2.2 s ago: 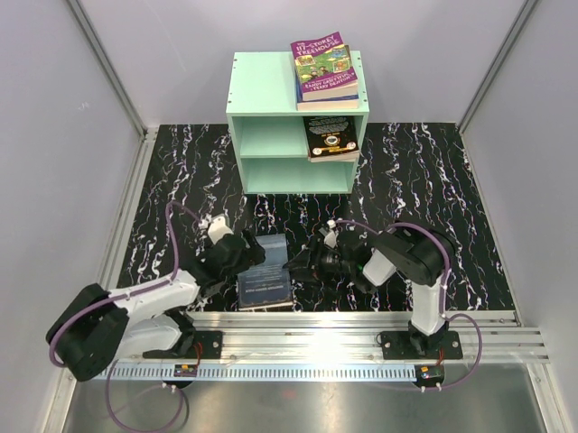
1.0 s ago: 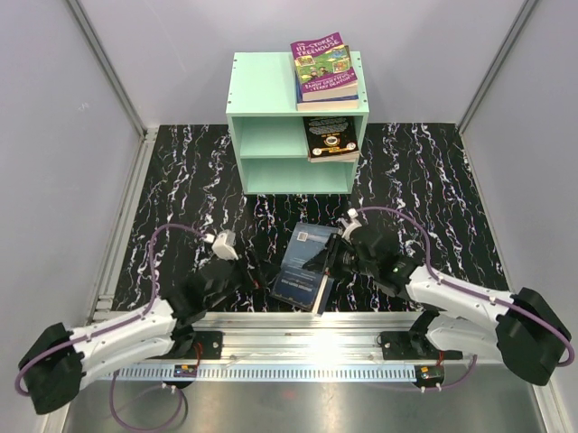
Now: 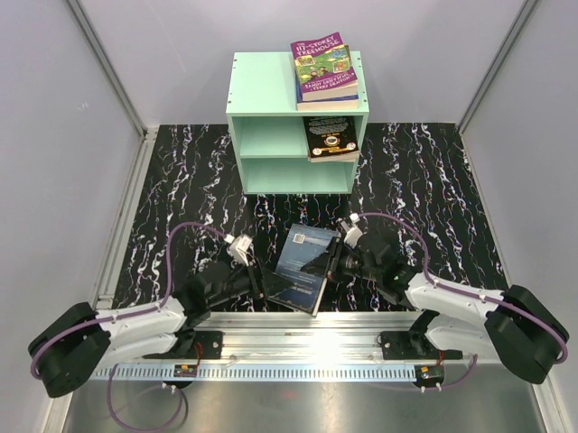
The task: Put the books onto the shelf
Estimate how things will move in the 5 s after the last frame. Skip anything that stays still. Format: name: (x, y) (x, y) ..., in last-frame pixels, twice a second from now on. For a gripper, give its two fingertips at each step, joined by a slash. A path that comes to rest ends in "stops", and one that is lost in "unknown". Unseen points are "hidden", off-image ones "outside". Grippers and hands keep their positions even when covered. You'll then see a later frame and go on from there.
dark blue paperback book: (303, 268) (305, 271) (312, 254) (319, 237) (326, 220) (325, 195) (324, 171) (323, 146) stops
robot's left gripper: (282, 281)/(292, 283) (290, 292)/(295, 293) (299, 299)/(300, 298) (304, 278)/(305, 279) (321, 251)/(323, 252) (329, 210)/(331, 210) (330, 201)/(332, 201) (325, 168)/(326, 166) (330, 161)/(336, 142) (326, 165)/(334, 146) (322, 166)/(331, 148)
robot's right gripper: (302, 268)/(304, 270) (304, 268)/(306, 269) (300, 264)/(302, 265) (318, 251)/(332, 257) (367, 258)/(385, 267) (372, 266)/(391, 274) (372, 267)/(391, 274) (369, 269)/(388, 277) (370, 270)/(388, 278) (352, 257)/(362, 261) (330, 201)/(330, 201)

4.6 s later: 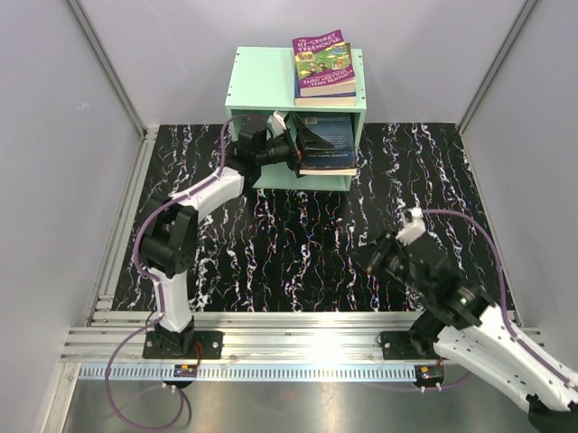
dark blue paperback book: (327, 143) (325, 143) (325, 141) (324, 138) (324, 138) (324, 138) (325, 136) (325, 132) (326, 127) stops
robot's left gripper: (325, 165)/(333, 146) (321, 165)/(330, 148) (321, 164)/(331, 146) (317, 164)/(327, 148) (315, 165)/(326, 148) (311, 168)/(323, 153) (296, 186)/(311, 173) (264, 215)/(283, 207) (247, 241)/(269, 235) (242, 246)/(264, 240) (237, 249)/(260, 243)
robot's right gripper: (347, 251)/(349, 251) (335, 192)/(335, 192) (317, 178)/(317, 178) (321, 158)/(321, 158) (328, 171)/(328, 171) (323, 180)/(323, 180) (320, 172)/(320, 172) (322, 165)/(322, 165) stops

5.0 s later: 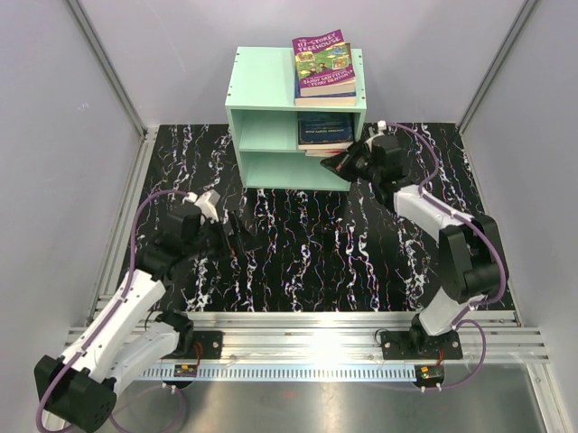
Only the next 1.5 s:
robot's left gripper: (236, 249)/(260, 243) (224, 252)/(250, 246) (180, 228)/(209, 224) (147, 233)/(178, 226)
robot's right gripper: (323, 163)/(323, 163) (339, 213)/(356, 219) (385, 237)/(402, 235) (382, 252)/(397, 256)

